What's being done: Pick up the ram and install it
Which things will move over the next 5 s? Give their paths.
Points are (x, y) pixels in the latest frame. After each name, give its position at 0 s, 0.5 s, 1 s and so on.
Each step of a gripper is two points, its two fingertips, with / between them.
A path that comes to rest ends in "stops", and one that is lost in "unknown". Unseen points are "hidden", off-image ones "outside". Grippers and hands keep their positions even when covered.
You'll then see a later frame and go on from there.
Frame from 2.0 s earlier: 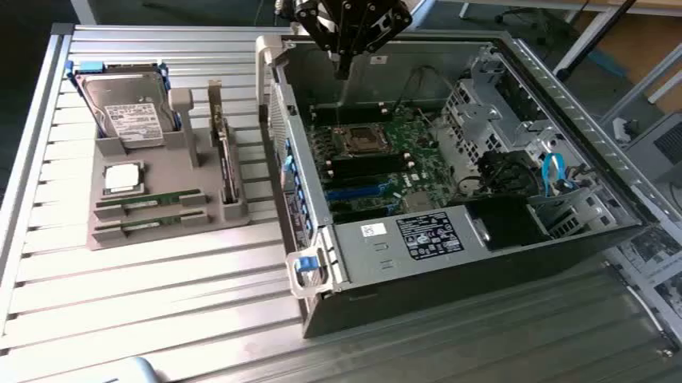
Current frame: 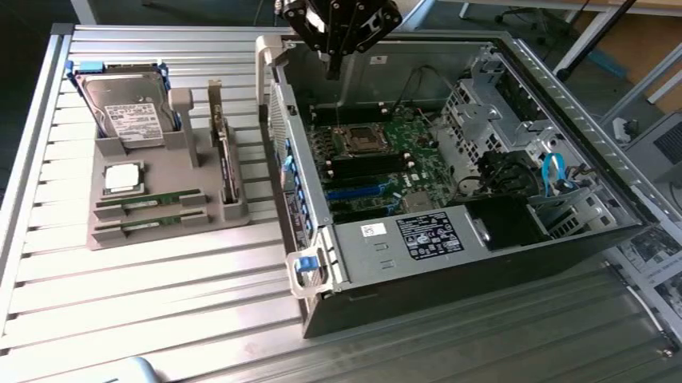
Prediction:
gripper: (333, 76)/(332, 76) (328, 76)/(328, 76) (326, 76)/(325, 76) (322, 76)/(322, 76) (320, 76)/(319, 76) (315, 77)/(314, 77) (305, 77)/(305, 77) (297, 77)/(296, 77) (288, 77)/(288, 77) (280, 77)/(280, 77) (273, 78)/(272, 78)

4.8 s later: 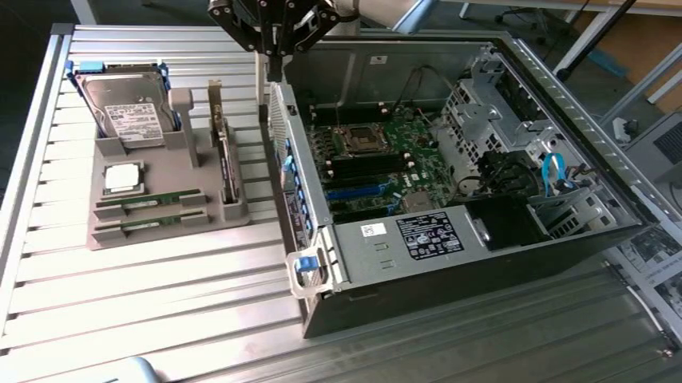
gripper: (276, 78)/(275, 78) (269, 78)/(268, 78) (261, 78)/(261, 78) (252, 78)/(251, 78) (244, 78)/(243, 78) (235, 79)/(235, 79) (225, 79)/(225, 79) (218, 79)/(218, 79) (212, 79)/(212, 79) (204, 79)/(203, 79) (197, 80)/(196, 80)

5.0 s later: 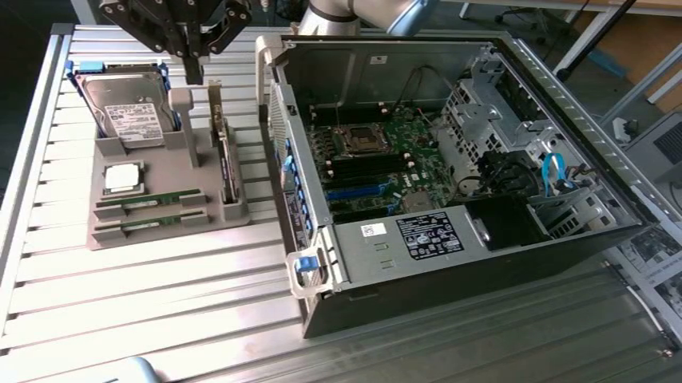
gripper: (197, 80)/(196, 80) (189, 80)/(188, 80) (182, 80)/(181, 80) (175, 80)/(175, 80) (168, 80)/(167, 80) (162, 81)/(161, 81) (156, 81)/(155, 81) (146, 81)/(145, 81) (137, 81)/(136, 81) (129, 81)/(129, 81) (122, 81)/(121, 81)

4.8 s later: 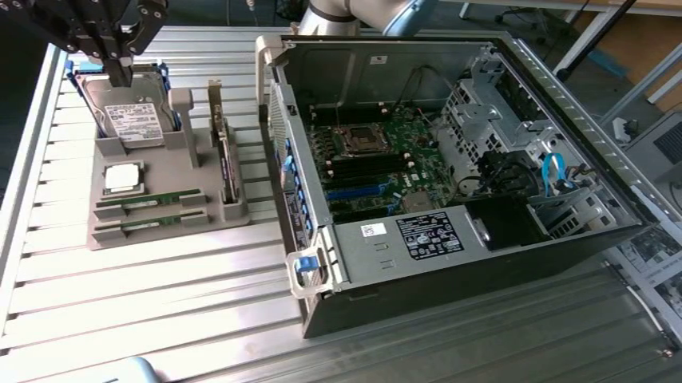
gripper: (124, 81)/(124, 81) (118, 82)/(117, 82) (109, 82)/(109, 82) (102, 82)/(101, 82) (95, 82)/(94, 82) (87, 82)/(86, 82) (80, 83)/(79, 83) (73, 83)/(72, 83) (65, 83)/(65, 83) (57, 83)/(56, 83) (47, 83)/(46, 83)

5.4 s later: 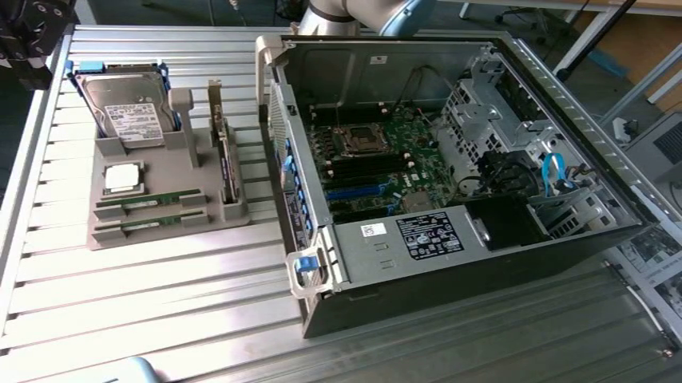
gripper: (41, 83)/(40, 83) (41, 83)/(40, 83) (43, 83)/(42, 83) (45, 84)/(44, 84) (47, 86)/(46, 86) (49, 88)/(48, 88) (51, 89)/(50, 89) (54, 91)/(53, 91) (57, 97)/(56, 97) (61, 101)/(60, 101) (67, 106)/(67, 106)

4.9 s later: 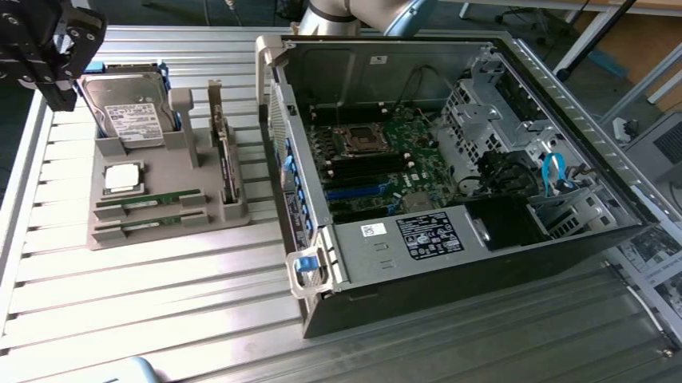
gripper: (66, 105)/(66, 105) (70, 109)/(70, 109) (73, 113)/(72, 113) (75, 118)/(74, 118) (78, 123)/(77, 123) (80, 127)/(80, 127) (84, 133)/(83, 133) (86, 137)/(85, 137) (88, 140)/(87, 140) (89, 142)/(89, 142) (92, 146)/(91, 146)

